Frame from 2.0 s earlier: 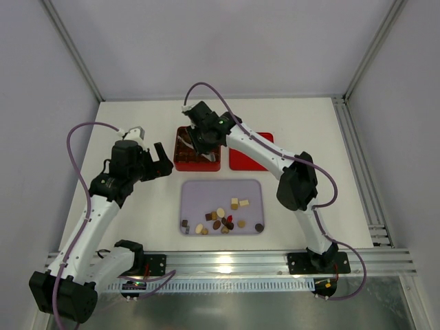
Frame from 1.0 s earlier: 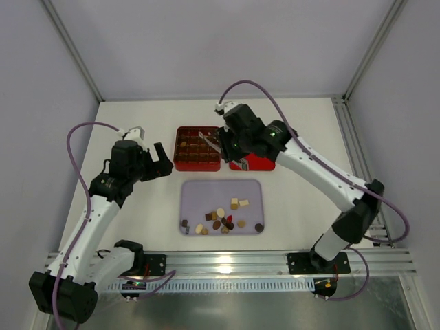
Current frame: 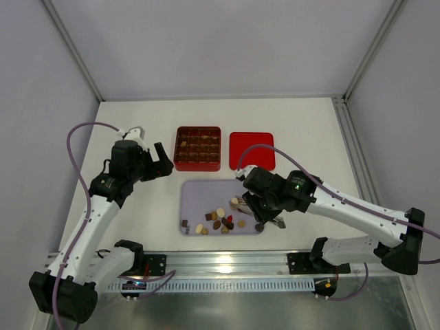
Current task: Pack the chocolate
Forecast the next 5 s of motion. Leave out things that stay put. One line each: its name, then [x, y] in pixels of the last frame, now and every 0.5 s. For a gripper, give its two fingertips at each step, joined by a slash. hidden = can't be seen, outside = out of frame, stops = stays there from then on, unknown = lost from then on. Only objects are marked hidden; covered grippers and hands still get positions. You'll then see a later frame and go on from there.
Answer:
metal tongs: [258, 212] [256, 213] [254, 214] [252, 215] [248, 213] [246, 212] [245, 207] [244, 197] [235, 179] [217, 157] [207, 145]
tan rectangular chocolate: [234, 206] [234, 206] [234, 206] [231, 206] [229, 206] [228, 204] [229, 199] [227, 188] [219, 169] [205, 148] [197, 138]
robot's right gripper: [257, 219]/[265, 213] [255, 220]/[261, 214] [254, 221]/[260, 216] [252, 222]/[258, 216] [247, 220]/[255, 214] [247, 219]/[253, 214] [244, 213]/[249, 208] [246, 207]/[251, 203] [231, 169]/[237, 166] [208, 150]/[214, 147] [204, 149]/[209, 146]

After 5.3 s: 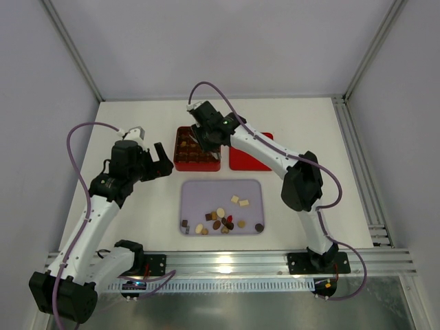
metal tongs: [205, 144] [206, 144] [227, 165] [248, 186] [259, 202] [255, 204] [253, 202] [250, 198] [238, 181] [224, 156] [217, 144]
white square chocolate: [234, 199] [234, 199] [234, 199] [234, 199] [234, 199] [235, 198] [235, 195] [233, 191] [220, 173] [210, 149] [205, 137]
robot's right gripper: [203, 149]/[209, 146] [204, 149]/[210, 146] [226, 145]/[233, 141] [261, 195]/[269, 191] [258, 210]/[267, 204] [255, 211]/[262, 205] [253, 207]/[258, 203] [251, 204]/[256, 200] [239, 186]/[244, 182] [221, 154]/[226, 151] [215, 150]/[220, 148]

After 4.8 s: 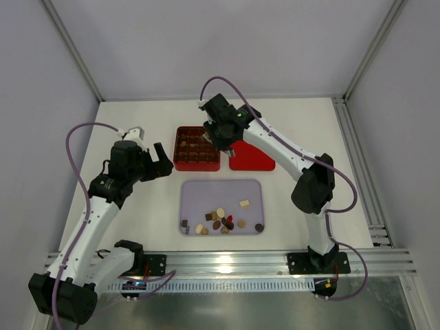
metal tongs: [217, 143] [216, 145] [216, 144] [252, 166] [266, 203] [265, 208] [263, 208] [261, 207] [260, 204] [259, 200] [246, 180]
white rectangular chocolate: [244, 203] [244, 203] [244, 203] [244, 203] [244, 203] [244, 203] [244, 202] [245, 200] [245, 197] [242, 193] [232, 173]
robot's right gripper: [217, 148]/[222, 146] [214, 150]/[221, 147] [214, 150]/[222, 146] [249, 169]/[258, 165] [265, 210]/[273, 206] [265, 215]/[274, 209] [263, 215]/[272, 209] [261, 212]/[267, 207] [261, 210]/[266, 206] [259, 205]/[264, 202] [245, 181]/[250, 178]

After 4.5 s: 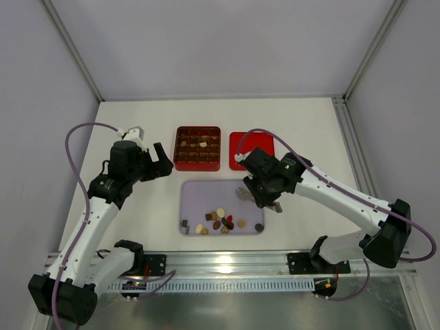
metal tongs: [258, 200] [245, 178] [231, 156] [225, 146] [225, 145] [225, 146] [225, 147] [225, 146] [222, 159] [215, 184] [208, 210]
white rectangular chocolate: [242, 192] [230, 171] [219, 149] [214, 139] [214, 138] [214, 139] [214, 141] stops
robot's right gripper: [259, 204]/[264, 201] [243, 179]/[249, 176] [228, 153]/[233, 151] [226, 150]/[230, 148] [225, 149]/[230, 147] [225, 149]/[231, 147] [225, 151]/[232, 148] [225, 151]/[232, 148] [227, 149]/[234, 146] [225, 205]/[231, 199] [211, 229]/[217, 221]

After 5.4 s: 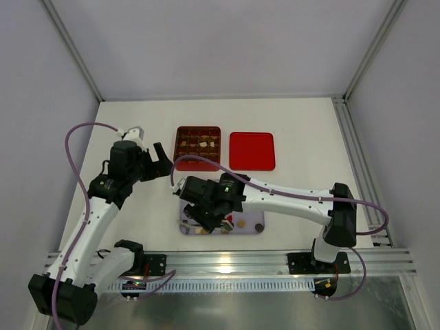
metal tongs: [205, 223] [205, 223] [204, 223] [208, 207] [206, 167] [201, 153] [197, 152] [196, 152] [195, 151] [204, 150] [231, 184]
dark square chocolate: [184, 223] [185, 221] [185, 219] [188, 201] [187, 157] [184, 144] [182, 144] hidden hidden hidden hidden
robot's right gripper: [206, 229]/[212, 221] [205, 230]/[211, 222] [206, 228]/[210, 222] [210, 215]/[215, 210] [209, 168]/[214, 164] [200, 160]/[205, 156] [198, 160]/[203, 157] [196, 161]/[202, 157] [195, 161]/[202, 156] [199, 154]/[206, 149] [234, 191]/[241, 186]

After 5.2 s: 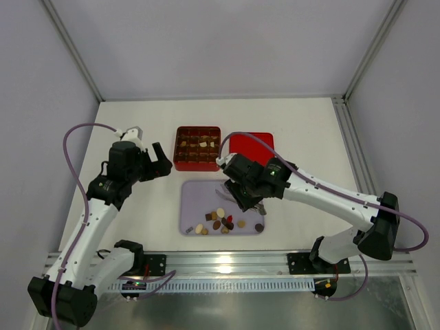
metal tongs: [241, 199] [241, 211] [240, 216] [240, 219] [239, 220] [240, 220] [234, 202] [216, 165] [207, 154] stops
white oval chocolate: [221, 212] [221, 212] [221, 212] [221, 212] [220, 212] [220, 210] [216, 194] [201, 156] [195, 146] [193, 147] [192, 151]
robot's right gripper: [241, 206]/[248, 200] [242, 219]/[249, 214] [241, 222]/[247, 217] [241, 225]/[247, 220] [240, 226]/[247, 221] [241, 226]/[246, 222] [239, 209]/[243, 206] [217, 169]/[222, 166] [206, 158]/[210, 156] stops

